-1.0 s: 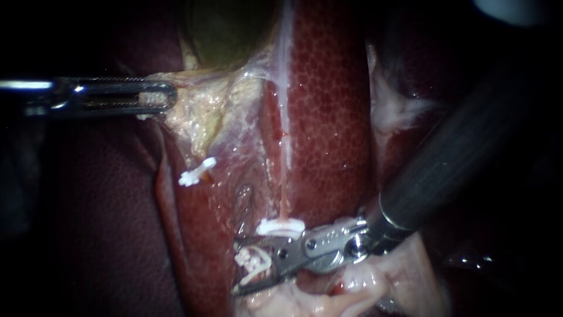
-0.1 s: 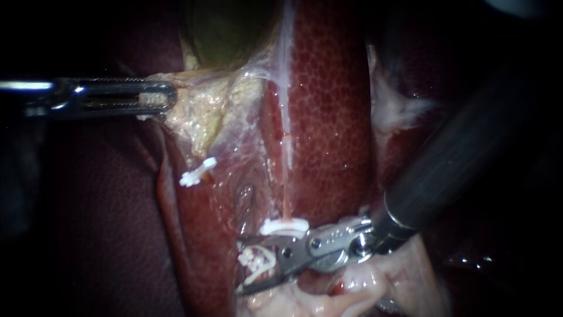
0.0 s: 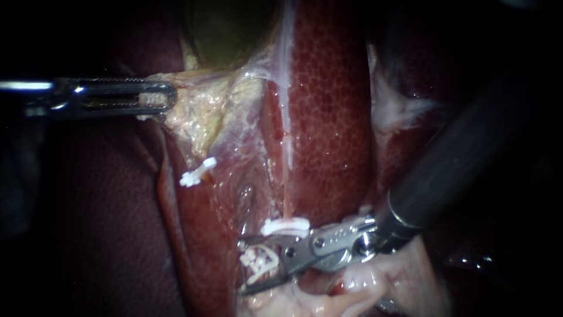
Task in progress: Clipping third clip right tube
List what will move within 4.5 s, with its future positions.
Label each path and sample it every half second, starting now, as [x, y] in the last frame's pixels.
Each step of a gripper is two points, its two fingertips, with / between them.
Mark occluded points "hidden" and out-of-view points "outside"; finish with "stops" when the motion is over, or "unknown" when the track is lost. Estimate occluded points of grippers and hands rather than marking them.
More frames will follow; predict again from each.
white surgical clip: [261, 263] [286, 247] [307, 229] [311, 217] [316, 200] [301, 198] [283, 202] [276, 205] stops
right gripper: [242, 240]/[242, 291] [263, 225]/[265, 280] [285, 207]/[284, 259] [290, 198]/[282, 243] [298, 184]/[289, 220] [286, 185]/[273, 216] [265, 191]/[255, 219] [254, 198]/[249, 217] [250, 202]/[247, 214] [251, 203]/[249, 212]

